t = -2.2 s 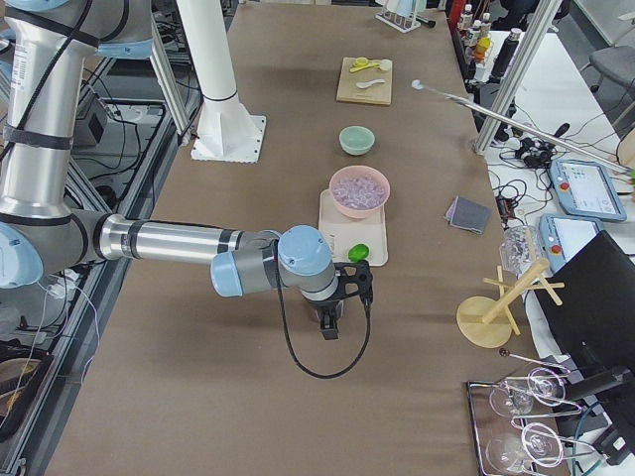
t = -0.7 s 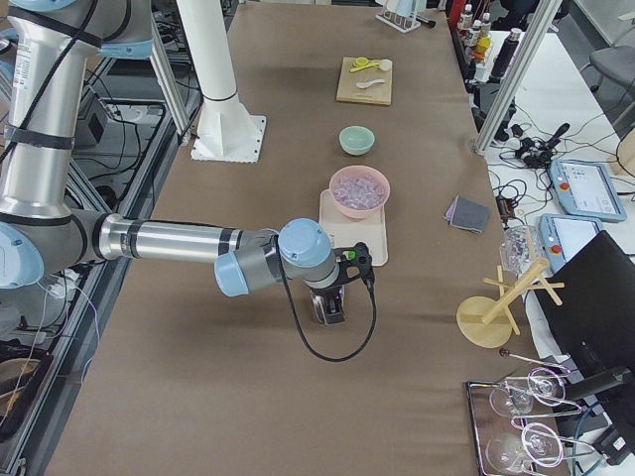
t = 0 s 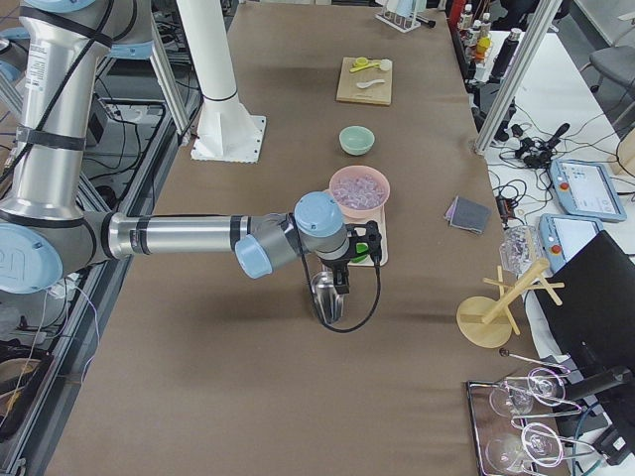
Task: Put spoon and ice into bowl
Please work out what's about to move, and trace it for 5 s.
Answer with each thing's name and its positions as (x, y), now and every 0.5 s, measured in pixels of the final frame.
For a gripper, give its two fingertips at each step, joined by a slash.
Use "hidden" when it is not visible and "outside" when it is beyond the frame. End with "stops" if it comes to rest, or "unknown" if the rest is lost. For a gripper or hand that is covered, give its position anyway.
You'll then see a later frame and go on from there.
clear ice cube: (370, 196) (370, 196) (370, 196) (370, 196) (370, 196) (370, 196) (370, 196) (370, 196) (366, 176) (363, 155) (359, 136)
left gripper: (342, 294)/(342, 291) (351, 246)/(351, 242) (360, 198)/(360, 194) (361, 196)/(361, 192) (361, 203)/(361, 199) (364, 201)/(364, 198) (368, 199)/(368, 196) (371, 197)/(371, 194) (367, 177)/(367, 174) (363, 156)/(363, 153) (359, 136)/(359, 133)

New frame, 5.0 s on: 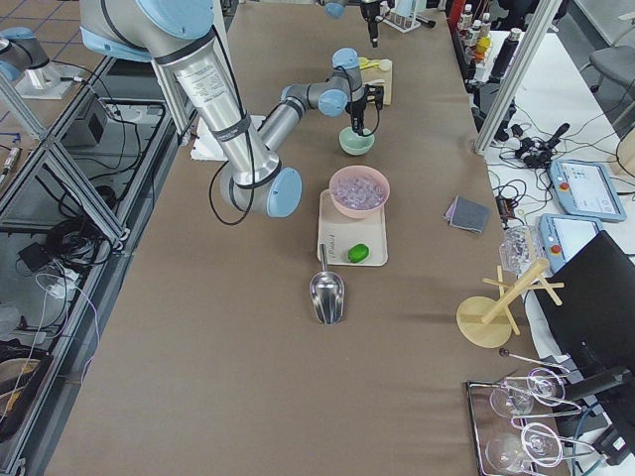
white spoon: (369, 83) (369, 83) hidden hidden hidden (370, 85) (376, 87) (382, 88) (369, 118) (366, 127) (363, 134)
left gripper: (359, 136)/(359, 133) (364, 135)/(364, 132) (368, 140)/(368, 137) (373, 161)/(373, 158) (379, 184)/(379, 181) (385, 208)/(385, 205) (387, 222)/(387, 219) (388, 236)/(388, 233) (382, 268)/(382, 265) (382, 281)/(382, 278) (383, 291)/(383, 288)
right gripper: (375, 48)/(375, 44) (374, 73)/(374, 69) (373, 80)/(373, 75) (373, 82)/(373, 78) (372, 84)/(372, 80) (372, 85)/(372, 82) (377, 87)/(377, 84) (383, 88)/(383, 85) (370, 118)/(370, 115) (373, 111)/(373, 107) (377, 100)/(377, 97)

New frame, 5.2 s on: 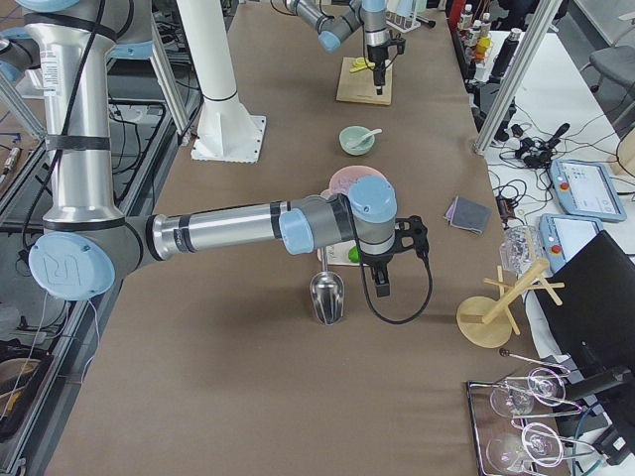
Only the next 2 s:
left gripper: (383, 297)/(383, 294) (387, 313)/(387, 310) (390, 329)/(389, 326) (385, 332)/(384, 329) (381, 335)/(380, 332)

